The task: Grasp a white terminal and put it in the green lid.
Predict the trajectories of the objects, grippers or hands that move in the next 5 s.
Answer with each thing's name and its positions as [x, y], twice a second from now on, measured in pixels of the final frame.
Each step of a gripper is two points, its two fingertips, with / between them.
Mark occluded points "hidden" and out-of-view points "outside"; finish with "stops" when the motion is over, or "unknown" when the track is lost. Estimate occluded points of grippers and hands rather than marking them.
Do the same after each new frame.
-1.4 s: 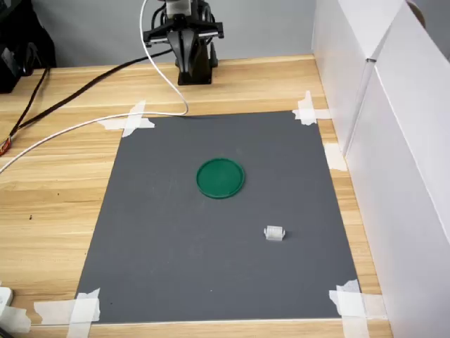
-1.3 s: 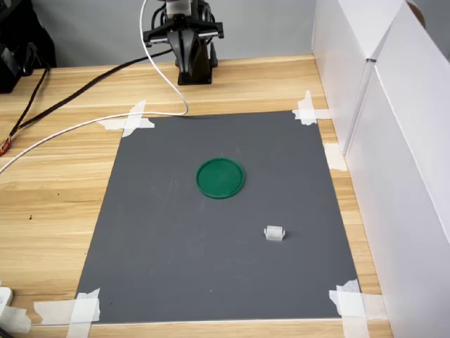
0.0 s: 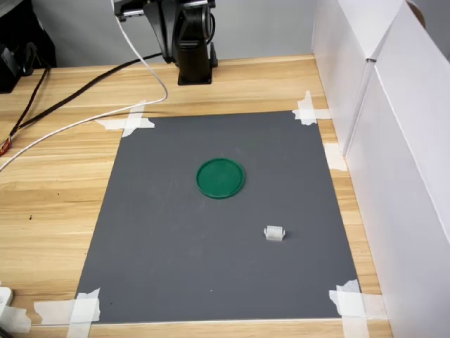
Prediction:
gripper: [174, 64]/[174, 64] [158, 79]/[158, 79] [172, 116]/[172, 116] [213, 139]/[213, 139] [229, 163]/[218, 172] [239, 176]/[208, 197] [273, 167]/[256, 190] [278, 187]/[264, 212] [282, 195]/[268, 221] [281, 211]/[269, 237] [284, 216]/[272, 242]

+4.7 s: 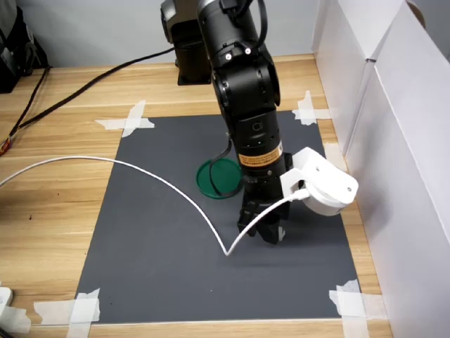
white terminal: [274, 233] [275, 233] [274, 226] [264, 187] [250, 157] [219, 161] [219, 170] stops
gripper: [283, 213]/[271, 239] [283, 217]/[271, 243] [279, 226]/[275, 234] [277, 195]/[275, 200] [252, 149]/[249, 153] [222, 157]/[219, 161] [223, 164]/[219, 171] [231, 160]/[218, 178] [235, 104]/[214, 112] [214, 5]/[213, 5] [205, 55]/[205, 55]

